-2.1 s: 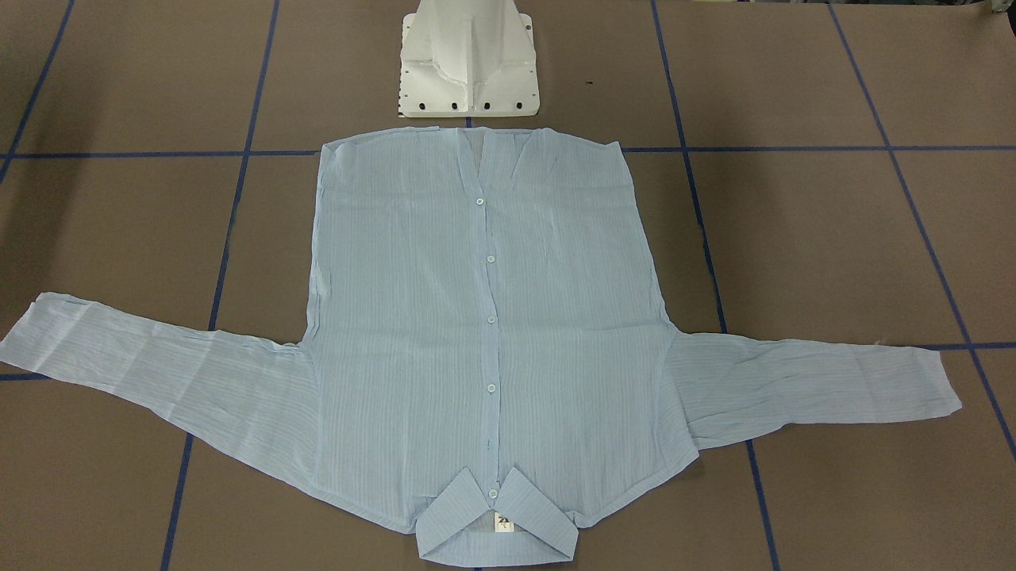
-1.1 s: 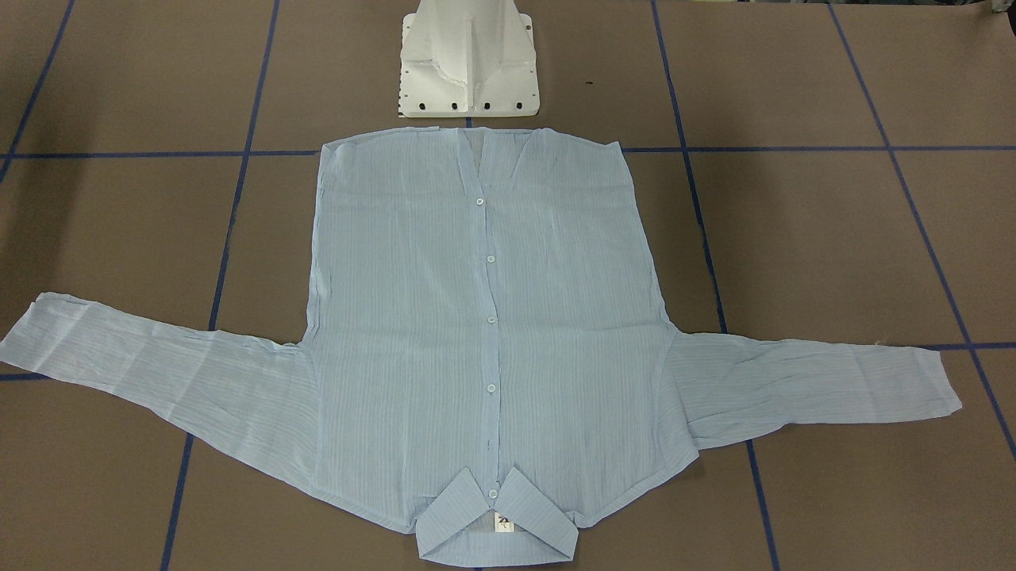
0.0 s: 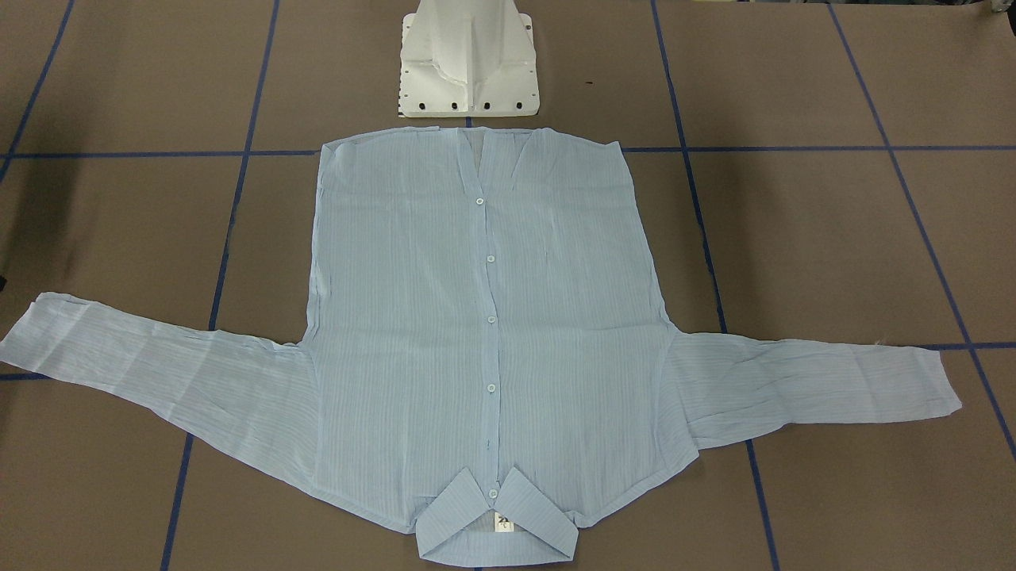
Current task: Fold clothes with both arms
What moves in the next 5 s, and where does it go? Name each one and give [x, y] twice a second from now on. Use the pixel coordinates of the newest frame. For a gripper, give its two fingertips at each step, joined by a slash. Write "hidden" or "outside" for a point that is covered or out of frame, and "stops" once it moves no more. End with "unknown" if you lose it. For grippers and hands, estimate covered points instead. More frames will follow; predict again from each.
light blue button-up shirt: [483, 344] [483, 344] [483, 344] [483, 344] [483, 344] [483, 344] [487, 344] [491, 344] [500, 343] [512, 341] [522, 339]
robot's right gripper: outside [46, 303]/outside [56, 309]/[3, 314] [54, 310]/[13, 314] [55, 309]/[16, 313] [52, 310]/[32, 312] [62, 302]/[60, 302] [95, 279]/[93, 280] [268, 266]/[266, 267] [446, 298]/[443, 299] [515, 339]/[513, 340]

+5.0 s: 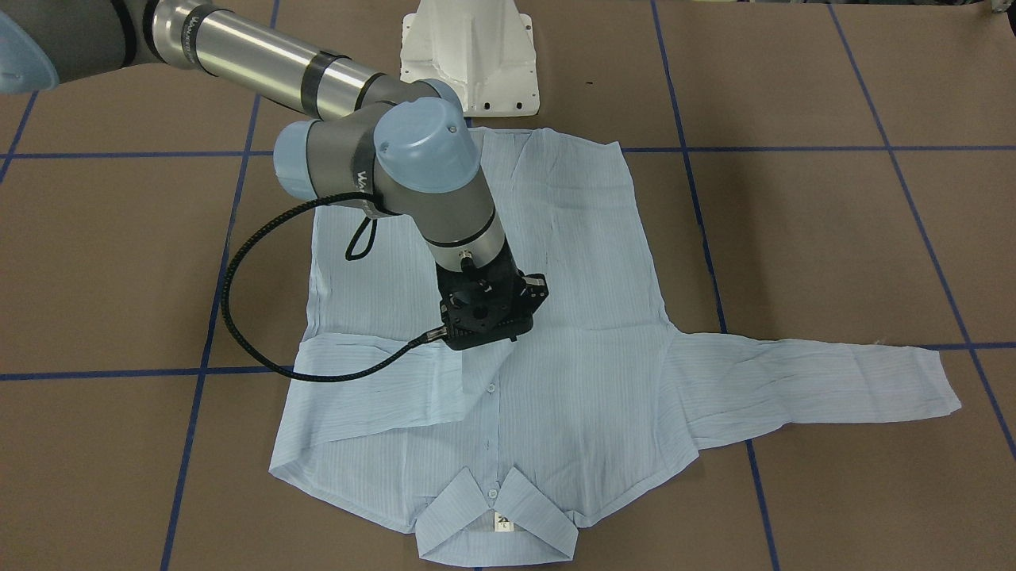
robot's left gripper: outside outside outside outside outside outside/[970, 292] [989, 329]/[938, 337] [974, 355]/[929, 363] [962, 356]/[922, 364] [952, 355]/[918, 361] [949, 355]/[920, 361]
robot's right gripper: [509, 336]/[507, 336] [552, 332]/[550, 333] [579, 313]/[574, 315] [638, 299]/[596, 315] [611, 282]/[548, 297] [446, 270]/[378, 280] [333, 263]/[262, 274] [317, 258]/[246, 270] stops

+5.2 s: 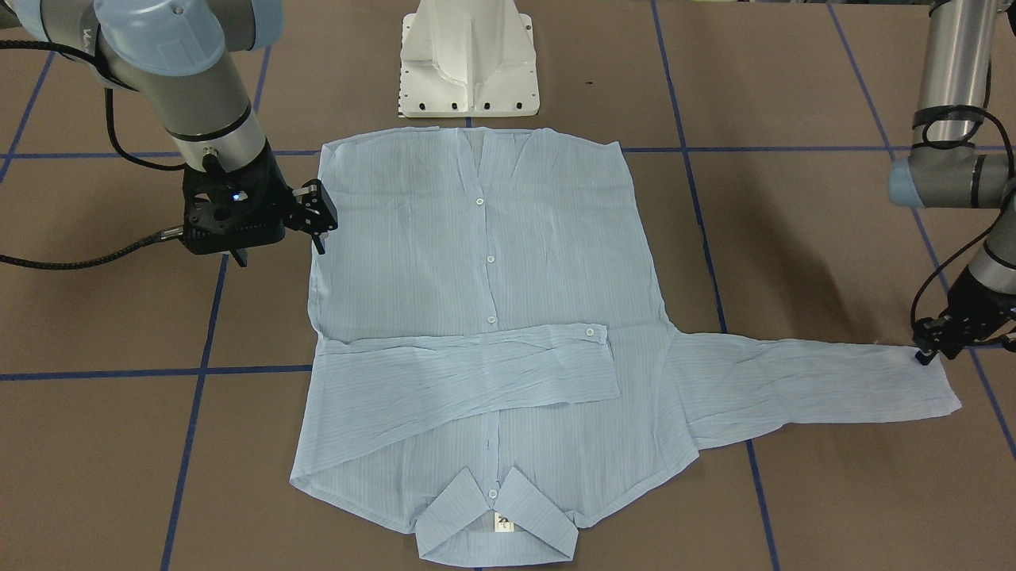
light blue button-up shirt: [525, 339] [525, 339] [525, 339] [523, 339] [509, 338] [494, 336] [484, 335] stops
robot's left gripper: [947, 356]/[920, 361] [934, 360]/[928, 361] [923, 363]/[922, 364] [901, 370]/[901, 370] [836, 385]/[836, 385] [628, 370]/[627, 371] [502, 330]/[502, 330] [445, 296]/[444, 297] [400, 271]/[400, 271] [383, 269]/[381, 271] [398, 222]/[364, 232]
robot's right gripper: [320, 250]/[248, 262] [320, 251]/[249, 262] [317, 252]/[245, 264] [279, 258]/[206, 269] [218, 267]/[144, 280] [171, 270]/[94, 284] [163, 270]/[86, 284] [159, 270]/[83, 284] [155, 275]/[80, 290] [157, 276]/[83, 291] [171, 274]/[99, 291]

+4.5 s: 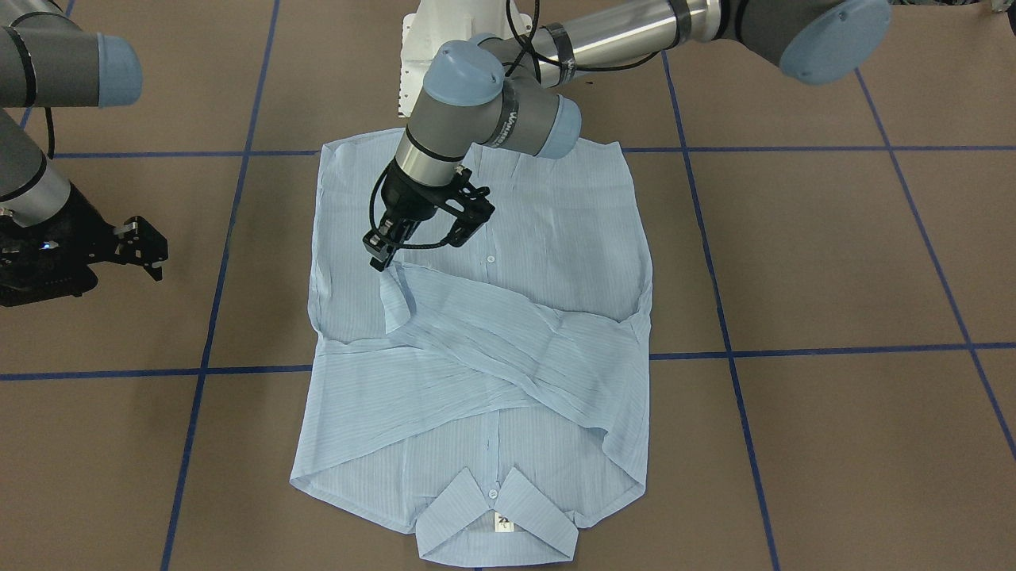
robot's left gripper: [381, 266]/[378, 268] [403, 220]/[367, 230] [492, 185]/[446, 188] [564, 162]/[518, 164] [594, 166]/[547, 168] [614, 163]/[568, 168] [635, 148]/[590, 152] [637, 135]/[592, 136] stops
robot's right gripper: [157, 276]/[83, 291] [172, 274]/[100, 290] [243, 257]/[180, 270] [301, 213]/[244, 223] [316, 195]/[261, 202] [338, 179]/[286, 185] [359, 159]/[310, 163] [361, 149]/[312, 151] [351, 157]/[309, 158] [343, 159]/[318, 159] [334, 153]/[333, 153]

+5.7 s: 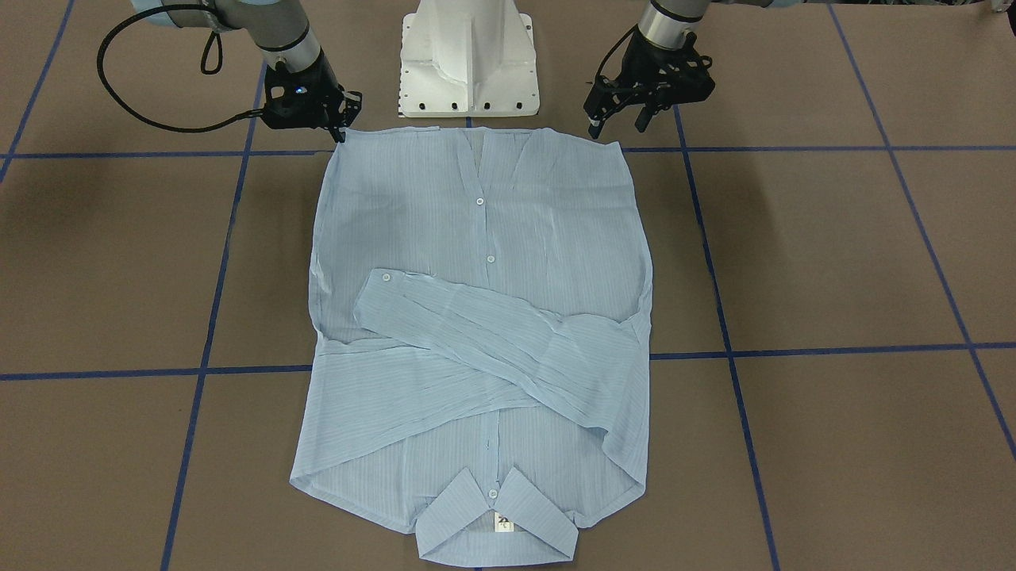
robot's left gripper: [635, 133]/[593, 138] [627, 153]/[588, 162] [635, 158]/[599, 167] [631, 159]/[605, 165] [627, 158]/[604, 162] [623, 156]/[607, 160] [621, 156]/[608, 158] [610, 151]/[608, 152] [609, 142]/[609, 142] [626, 153]/[626, 153] [633, 156]/[632, 156]
robot's right gripper: [342, 141]/[341, 141] [344, 142]/[343, 143] [346, 142]/[345, 142] [344, 143]/[344, 143] [344, 144]/[343, 144] [343, 144]/[342, 144] [343, 144]/[342, 144] [343, 145]/[342, 145] [338, 151]/[337, 151] [319, 155]/[318, 155] [305, 158]/[304, 158]

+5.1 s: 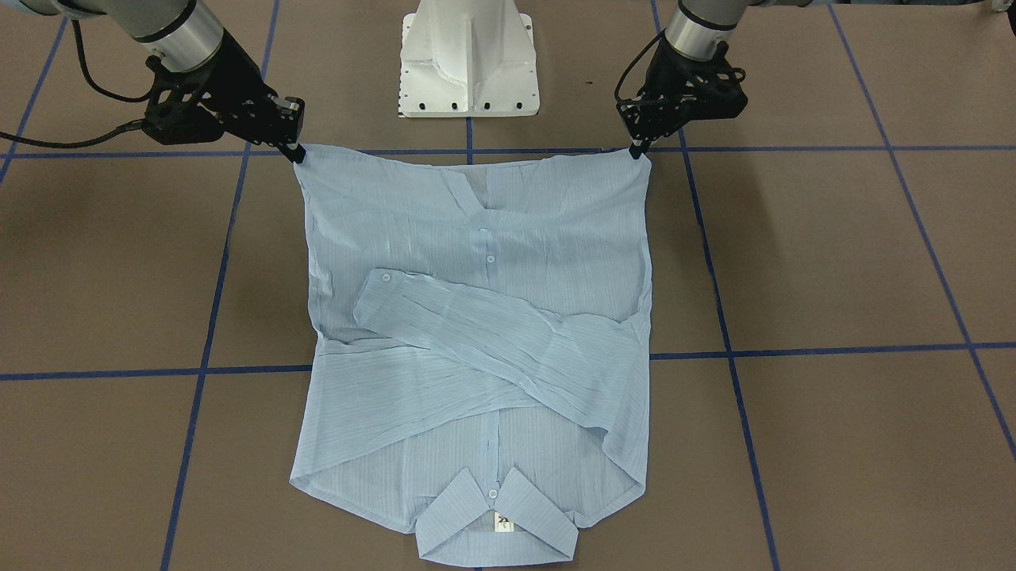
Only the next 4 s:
light blue button-up shirt: [478, 344] [478, 367] [478, 389] [478, 403] stops
robot's left gripper: [635, 157]/[635, 157] [651, 180]/[651, 180] [661, 263]/[661, 263] [682, 349]/[682, 349] [679, 379]/[679, 379] [669, 380]/[668, 381] [668, 380]/[660, 382] [708, 366]/[656, 379] [713, 349]/[660, 364]
robot's right gripper: [302, 160]/[301, 160] [297, 191]/[295, 191] [274, 255]/[273, 254] [265, 338]/[264, 338] [269, 376]/[268, 376] [277, 407]/[275, 407] [292, 412]/[280, 408] [321, 383]/[270, 372] [328, 319]/[277, 312]

